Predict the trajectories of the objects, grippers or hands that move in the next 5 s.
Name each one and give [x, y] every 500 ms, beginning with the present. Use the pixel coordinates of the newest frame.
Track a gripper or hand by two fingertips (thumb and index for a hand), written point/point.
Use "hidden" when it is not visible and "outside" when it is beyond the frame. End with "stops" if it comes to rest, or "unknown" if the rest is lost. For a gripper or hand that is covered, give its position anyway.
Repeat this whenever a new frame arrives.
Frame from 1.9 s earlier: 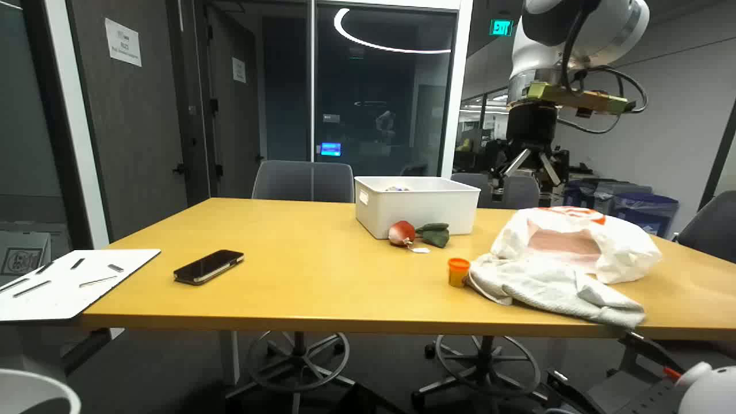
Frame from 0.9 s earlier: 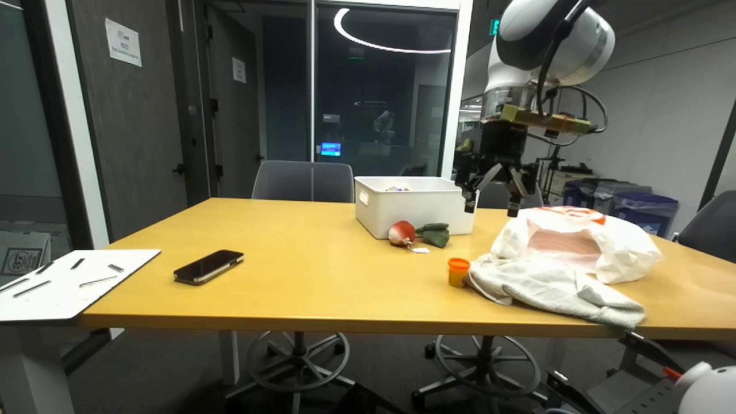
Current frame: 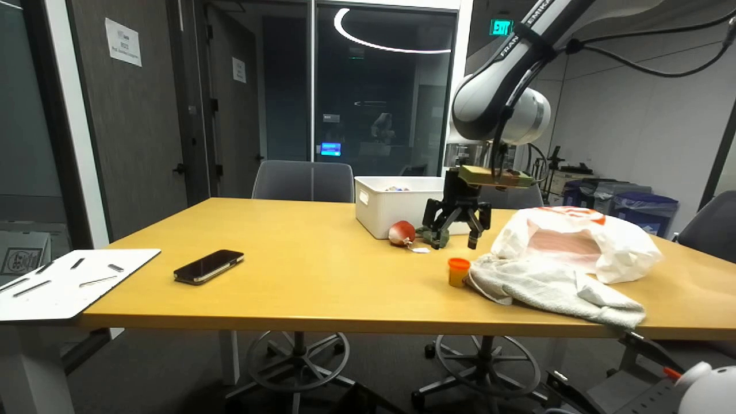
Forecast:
small yellow tub with orange lid: [459, 273] [458, 273] [453, 273] [464, 246] [517, 223] [562, 231] [567, 233] [565, 239] [568, 241] [568, 250] [567, 250]
gripper: [470, 249]/[436, 249] [473, 264]/[442, 268] [464, 272]/[445, 276] [468, 250]/[452, 256] [526, 219]/[507, 224] [580, 231]/[558, 237] [582, 232]/[562, 240] [578, 239]/[559, 245] [582, 239]/[565, 247] [580, 237]/[554, 247] [563, 234]/[530, 243]

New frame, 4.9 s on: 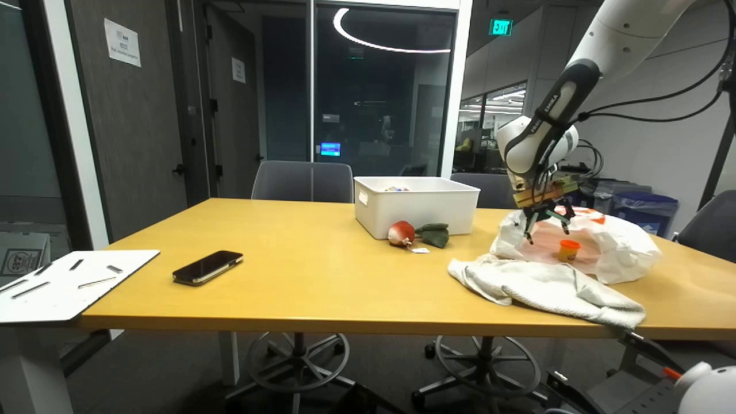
gripper: [567, 234]/[534, 244] [568, 224]/[532, 236] [609, 207]/[571, 232] [643, 188]/[607, 220] [619, 198]/[578, 218] [585, 187]/[541, 197] [537, 183]/[493, 185] [488, 220]/[448, 213] [483, 270]/[442, 264] [504, 265]/[465, 265] [497, 268]/[459, 265]

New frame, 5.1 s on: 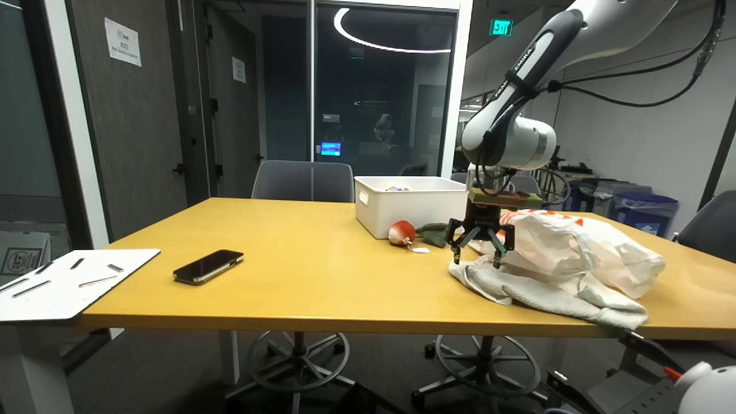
light grey towel: [547, 290] [547, 290] [550, 291] [543, 291] [512, 285] [461, 270] [416, 250] [430, 264] [434, 275] stops
white VR controller: hidden hidden hidden hidden [43, 385] [40, 347] [35, 351] hidden hidden hidden hidden
human hand: outside outside outside outside outside [33, 356]/[87, 358] [29, 374]/[90, 344] outside outside outside outside
gripper: [495, 268]/[459, 265] [490, 272]/[454, 267] [490, 277]/[462, 274] [480, 276]/[474, 276] [440, 257]/[438, 257] [405, 216]/[403, 216] [397, 187]/[396, 186] [438, 218]/[437, 218] [452, 255]/[450, 254] [453, 280]/[449, 280] [471, 259]/[446, 258]

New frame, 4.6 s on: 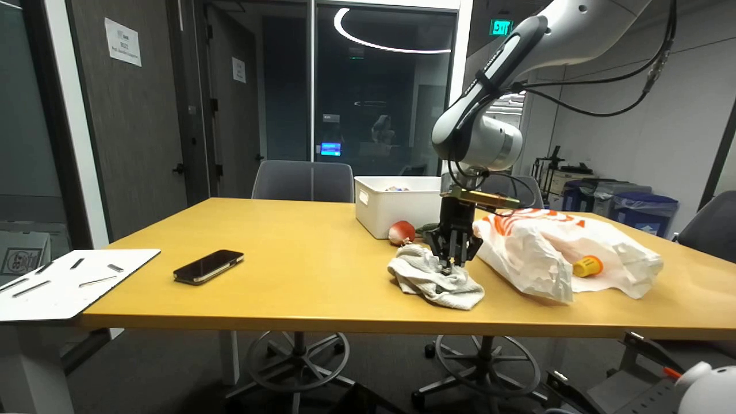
light grey towel: [435, 277] [435, 277] [435, 277] [435, 277] [435, 278] [436, 278] [446, 267] [458, 226] [496, 187] [547, 207] [593, 225]
white VR controller: hidden hidden hidden hidden hidden hidden [14, 390] [5, 316] hidden hidden hidden
human hand: outside outside outside outside outside outside [11, 402]/[44, 381] [6, 328]/[32, 301] outside outside outside
gripper: [455, 280]/[447, 279] [471, 252]/[443, 251] [445, 240]/[417, 240] [453, 263]/[428, 272] [446, 276]/[422, 285] [436, 281]/[426, 284] [446, 260]/[441, 262] [465, 213]/[460, 214] [503, 171]/[496, 172] [556, 179]/[547, 180] [603, 203]/[592, 204]

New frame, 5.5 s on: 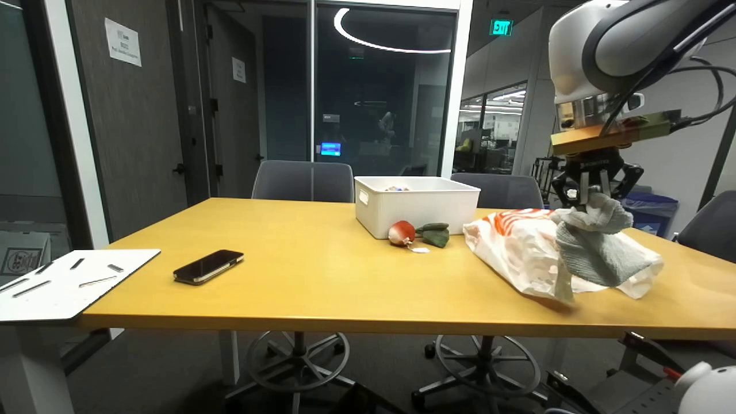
small yellow tub with orange lid: hidden hidden hidden [588, 267] [588, 267] [588, 267] [586, 265] [581, 259] stops
light grey towel: [598, 240] [604, 259] [574, 253] [544, 253] [542, 261] [553, 273] [559, 273] [550, 264] [543, 256] [537, 256] [532, 255]
gripper: [604, 220]/[594, 221] [612, 242]/[603, 244] [583, 239]/[576, 240] [548, 241]/[540, 240] [550, 252]/[542, 250] [562, 267]/[554, 266] [573, 273]/[565, 273] [554, 259]/[547, 259] [551, 253]/[544, 253] [553, 251]/[532, 252] [554, 247]/[520, 248]

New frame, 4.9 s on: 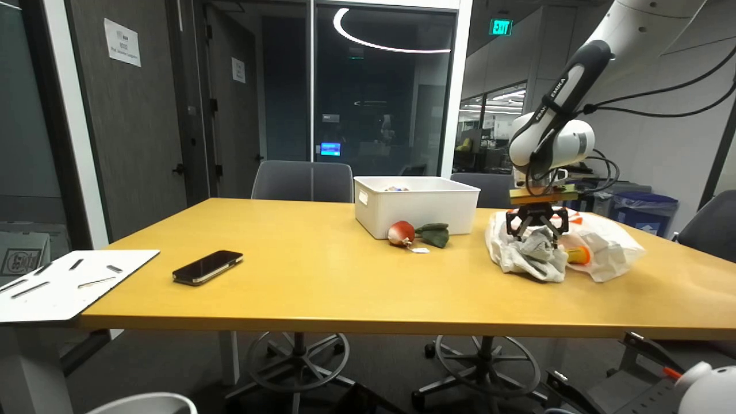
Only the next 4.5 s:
light grey towel: [532, 255] [531, 255] [531, 255] [531, 255] [530, 255] [533, 254] [551, 253] [557, 258] [555, 261] [552, 262]
white plastic bag with orange print: [563, 243] [563, 243] [563, 243] [564, 242] [565, 241] [564, 240] [563, 235] [554, 233] [548, 236] [546, 241]
white VR controller: [145, 407] hidden hidden hidden hidden [71, 368] [82, 296] [70, 351] [64, 394] [66, 401]
human hand: outside outside outside outside outside [103, 362]/[158, 332] [95, 275]/[149, 249] [92, 351]/[143, 325] [92, 405]/[141, 380] [92, 410]/[140, 387]
gripper: [555, 249]/[524, 250] [540, 223]/[503, 225] [511, 231]/[476, 231] [503, 253]/[479, 256] [492, 253]/[487, 254] [500, 252]/[500, 252] [520, 211]/[519, 211] [536, 163]/[536, 163] [520, 209]/[520, 209] [520, 230]/[511, 232]

